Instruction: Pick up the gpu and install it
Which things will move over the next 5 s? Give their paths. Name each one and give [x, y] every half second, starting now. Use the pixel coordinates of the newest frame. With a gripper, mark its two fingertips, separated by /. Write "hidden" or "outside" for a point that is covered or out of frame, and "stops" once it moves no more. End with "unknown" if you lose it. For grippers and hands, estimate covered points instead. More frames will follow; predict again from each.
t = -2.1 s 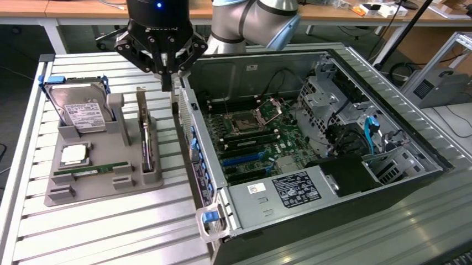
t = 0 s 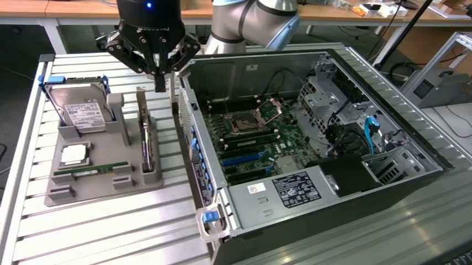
gripper: [161, 88]/[160, 88] [159, 88]/[159, 88] [157, 88]/[157, 88] [155, 89]/[154, 89] [151, 89]/[151, 89] [149, 89]/[149, 89] [149, 89]/[149, 89] [149, 89]/[149, 89] [149, 89]/[149, 89] [156, 89]/[141, 90] [161, 88]/[136, 89]

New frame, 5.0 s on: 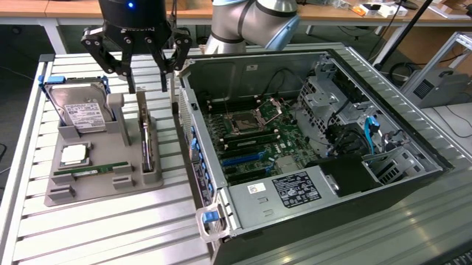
gripper: [161, 88]/[136, 89] [163, 88]/[134, 89] [163, 89]/[134, 90] [163, 90]/[135, 92] [163, 91]/[135, 93] [163, 92]/[135, 94] [163, 94]/[135, 96] stops

